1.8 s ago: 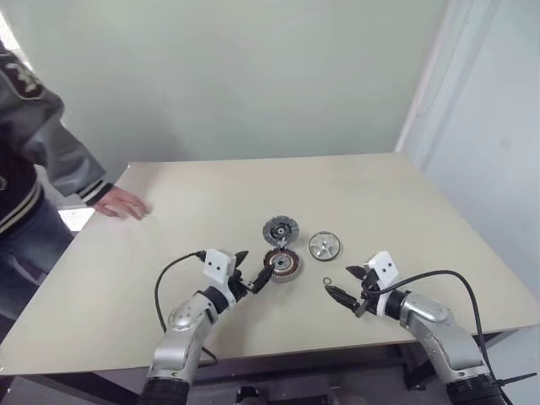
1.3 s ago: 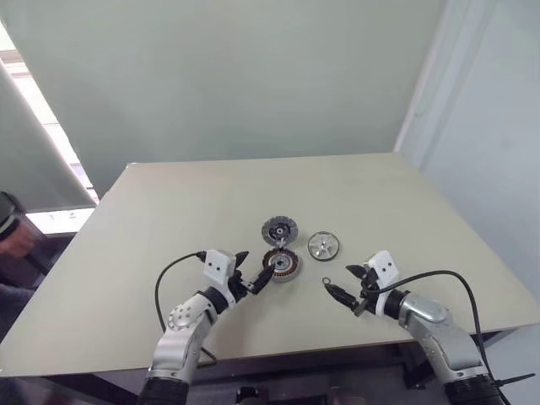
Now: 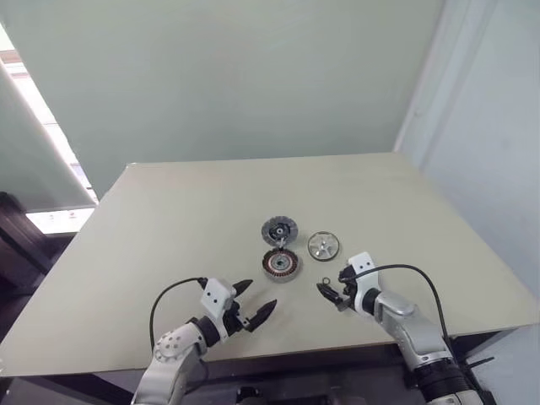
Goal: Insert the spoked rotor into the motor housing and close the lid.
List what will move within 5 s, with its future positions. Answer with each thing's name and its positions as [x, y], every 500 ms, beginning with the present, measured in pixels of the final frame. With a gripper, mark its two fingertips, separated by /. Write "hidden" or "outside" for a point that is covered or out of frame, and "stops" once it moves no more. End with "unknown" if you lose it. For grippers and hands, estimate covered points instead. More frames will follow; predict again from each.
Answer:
small metal ring washer: [327, 281] [327, 281] [325, 281] [316, 267] hidden hidden hidden hidden hidden hidden hidden
left gripper: [253, 280]/[277, 300] [255, 285]/[279, 305] [255, 285]/[279, 306] [251, 281]/[277, 301] [236, 273]/[262, 290] stops
right gripper: [316, 284]/[340, 273] [312, 285]/[335, 273] [321, 282]/[327, 278] [314, 267]/[319, 264] [287, 260]/[292, 256] [275, 262]/[280, 258] stops

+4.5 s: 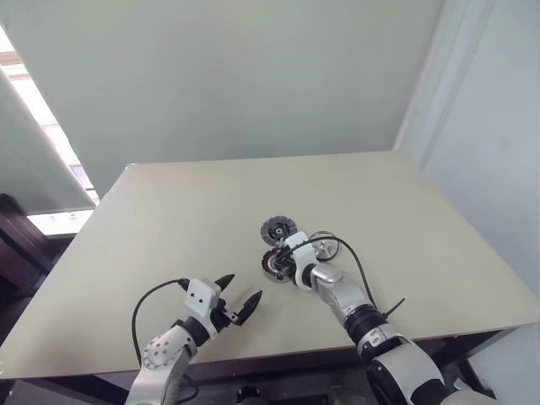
right gripper: [276, 265]/[281, 262] [276, 265]/[281, 262] [277, 265]/[282, 262] [277, 265]/[282, 262] [277, 265]/[282, 262] [267, 263]/[284, 250] [273, 262]/[282, 256] [275, 264]/[282, 259] [277, 265]/[287, 252] [323, 239]/[351, 225] [326, 238]/[341, 239]

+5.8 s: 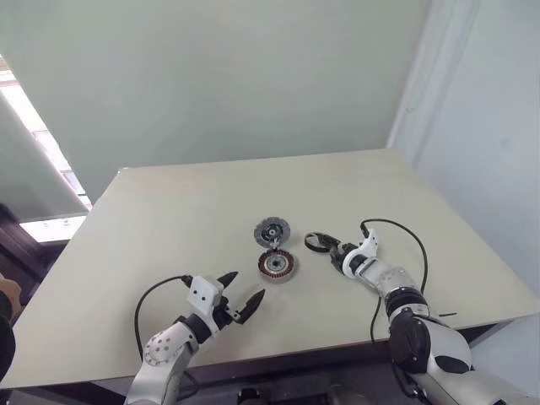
silver spoked rotor: [319, 242] [316, 239] [312, 237] [311, 239] [301, 247] [285, 257] [275, 263] stops
right gripper: [317, 235]/[321, 243] [322, 240]/[325, 246] [318, 238]/[320, 243] [321, 242]/[322, 247] [311, 249]/[312, 254] [294, 258]/[296, 264] [283, 263]/[286, 269] [283, 261]/[285, 267] [283, 258]/[285, 264] [282, 258]/[285, 264] [278, 250]/[281, 257]

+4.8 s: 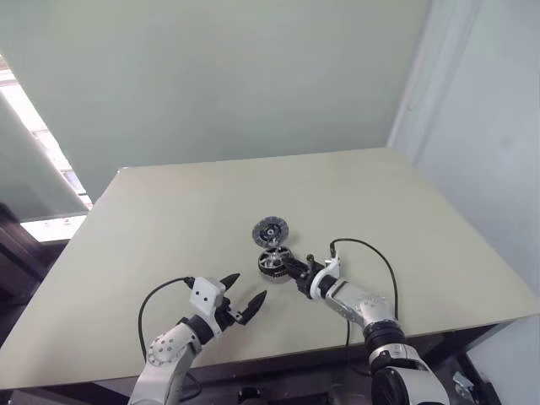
silver spoked rotor: [275, 260] [277, 258] [286, 259] [289, 262] stops
round motor housing with copper coils: [277, 266] [279, 262] [288, 265] stops
round grey motor lid: [271, 232] [265, 232] [285, 231] [300, 235] stops
right gripper: [281, 258]/[283, 264] [273, 237]/[278, 246] [286, 240]/[290, 261] [281, 251]/[283, 277] [273, 267]/[281, 269] [271, 255]/[277, 255] [276, 256]/[281, 255] [278, 242]/[283, 241] [280, 254]/[286, 252] [286, 244]/[291, 242] [285, 242]/[290, 240]

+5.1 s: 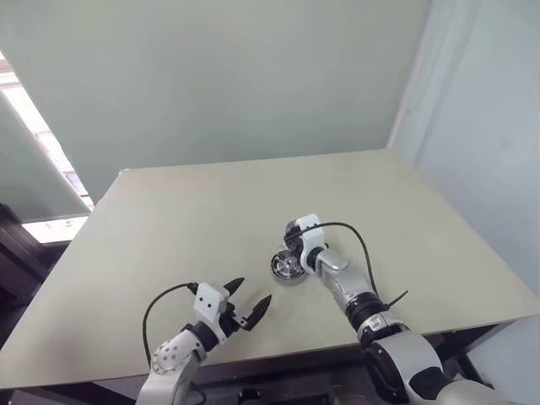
silver spoked rotor: [289, 264] [289, 264] [289, 264] [289, 264] [290, 264] [291, 264] [297, 261] [292, 272] [266, 301] stops
round motor housing with copper coils: [289, 267] [289, 267] [289, 267] [289, 267] [291, 267] [291, 267] [297, 263] [292, 274] [266, 305] stops
round grey motor lid: [302, 236] [302, 236] [302, 236] [302, 236] [304, 236] [306, 238] [324, 245] [317, 250] [292, 273] [288, 270] [281, 272]
left gripper: [245, 278]/[272, 294] [243, 280]/[271, 296] [248, 276]/[275, 293] [251, 273]/[277, 290] [249, 273]/[275, 290] [248, 272]/[274, 291] [246, 272]/[272, 289] [243, 278]/[268, 297] [240, 306]/[262, 330] [239, 308]/[261, 331] [232, 311]/[255, 333]
right gripper: [285, 241]/[290, 240] [284, 259]/[289, 257] [279, 252]/[288, 247] [294, 295]/[310, 267] [288, 304]/[301, 272] [293, 298]/[303, 267] [298, 287]/[306, 258] [300, 294]/[305, 264] [277, 326]/[283, 293] [275, 324]/[280, 290] [274, 326]/[277, 289]

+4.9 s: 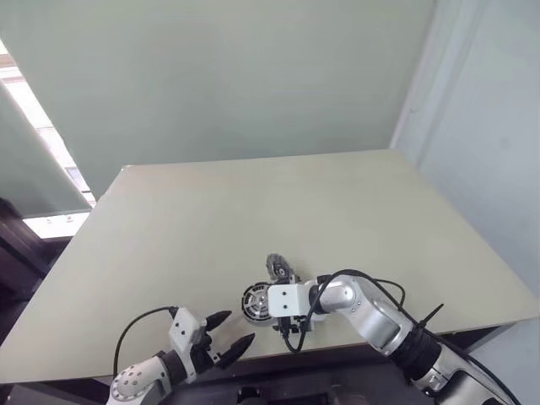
round grey motor lid: [281, 272] [280, 273] [285, 275] [290, 277] [289, 278] [289, 278] [289, 279] [276, 281] stops
left gripper: [232, 311]/[255, 333] [230, 309]/[254, 330] [232, 308]/[255, 330] [233, 308]/[256, 330] [234, 308]/[258, 330] [233, 309]/[256, 331] [232, 304]/[256, 326] [229, 302]/[254, 324] [231, 304]/[250, 321] [236, 307]/[245, 316] [240, 308]/[242, 311]
right gripper: [273, 326]/[278, 289] [277, 325]/[275, 290] [277, 324]/[279, 289] [277, 323]/[282, 287] [273, 326]/[279, 288] [269, 317]/[278, 279] [303, 261]/[317, 233] [274, 290]/[287, 260] [264, 298]/[271, 269] [270, 295]/[277, 266] [267, 295]/[277, 267]

